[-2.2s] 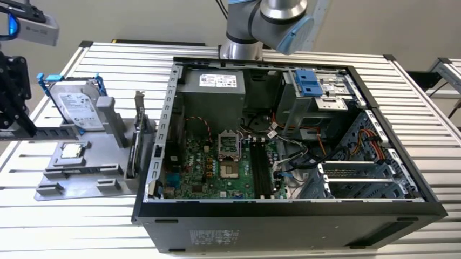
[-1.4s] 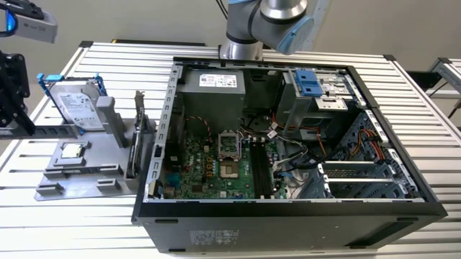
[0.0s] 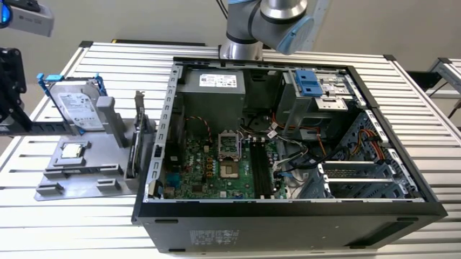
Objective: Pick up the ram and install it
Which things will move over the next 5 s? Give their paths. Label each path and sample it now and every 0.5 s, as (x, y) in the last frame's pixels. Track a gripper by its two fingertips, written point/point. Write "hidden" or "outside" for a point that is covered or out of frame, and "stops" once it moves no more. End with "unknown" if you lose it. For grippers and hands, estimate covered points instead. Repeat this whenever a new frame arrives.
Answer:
RAM stick: (22, 129) (20, 128) (19, 127) (17, 125) (15, 124) (13, 122) (12, 120) stops
gripper: (24, 128)/(24, 128) (24, 126)/(24, 126) (23, 125)/(23, 125) (22, 124)/(22, 124) (20, 122)/(20, 122) (19, 121)/(19, 121) (17, 119)/(17, 119) (16, 118)/(16, 118) (15, 117)/(15, 117) (16, 116)/(16, 116) (19, 116)/(19, 116)

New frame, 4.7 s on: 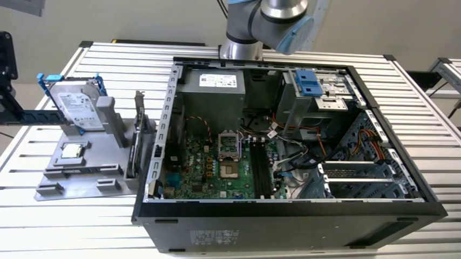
RAM stick: (12, 118) (15, 118) (18, 117) (21, 117) (24, 117) (27, 117) (29, 117) (31, 117) (33, 117) (35, 117) (37, 117)
gripper: (17, 116)/(17, 116) (21, 116)/(21, 116) (24, 116)/(24, 116) (27, 116)/(27, 116) (31, 116)/(31, 116) (33, 115)/(33, 115) (36, 115)/(36, 115) (38, 115)/(38, 115) (40, 115)/(40, 115) stops

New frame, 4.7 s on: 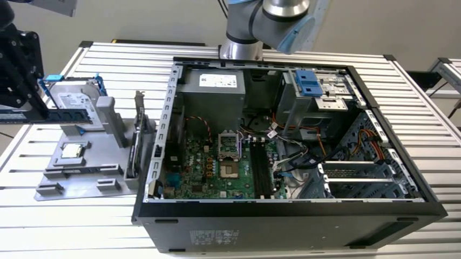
RAM stick: (36, 117) (38, 117) (40, 117) (42, 116) (44, 116) (46, 116) (47, 116) (50, 116) (52, 116) stops
gripper: (42, 115)/(42, 115) (44, 115)/(44, 115) (46, 115)/(46, 115) (48, 115)/(48, 115) (50, 115)/(50, 115) (53, 115)/(53, 115) (55, 115)/(55, 115) (57, 115)/(57, 115) (59, 115)/(59, 115) (61, 115)/(61, 115) (63, 115)/(63, 115)

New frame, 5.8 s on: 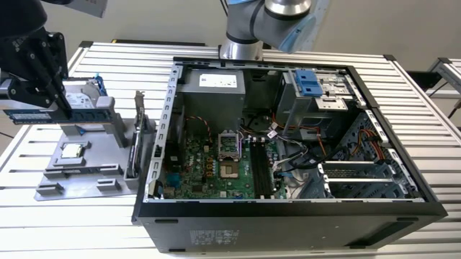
RAM stick: (58, 117) (60, 117) (61, 117) (63, 117) (64, 117) (66, 117) (68, 117) (69, 117) (71, 117) stops
gripper: (65, 115)/(65, 115) (67, 115)/(67, 115) (69, 115)/(69, 115) (70, 115)/(70, 115) (71, 115)/(71, 115) (73, 115)/(73, 115) (74, 115)/(74, 115) (76, 115)/(76, 115) (78, 115)/(78, 115) (79, 115)/(79, 115) (82, 115)/(82, 115)

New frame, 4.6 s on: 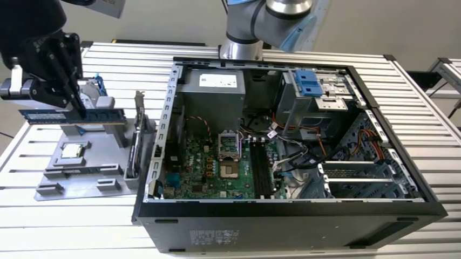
RAM stick: (73, 117) (75, 117) (76, 117) (78, 117) (79, 117) (81, 117) (83, 117) stops
gripper: (80, 115)/(80, 115) (82, 115)/(82, 115) (84, 115)/(84, 115) (85, 115)/(85, 115) (87, 115)/(87, 115) (88, 115)/(88, 115) (89, 115)/(89, 115) stops

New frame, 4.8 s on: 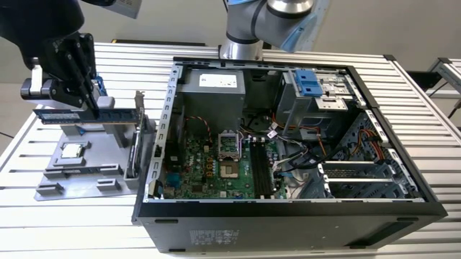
RAM stick: (86, 117) (87, 117) (88, 116) (90, 116) (94, 116) (97, 116) (99, 116) (102, 116) (107, 116) (110, 116) (113, 116)
gripper: (93, 115)/(93, 115) (93, 115)/(93, 115) (95, 115)/(95, 115) (96, 115)/(96, 115) (100, 115)/(100, 115) (103, 115)/(103, 115) (106, 115)/(106, 115) (109, 115)/(109, 115) (113, 115)/(113, 115) (116, 115)/(116, 115) (119, 115)/(119, 115)

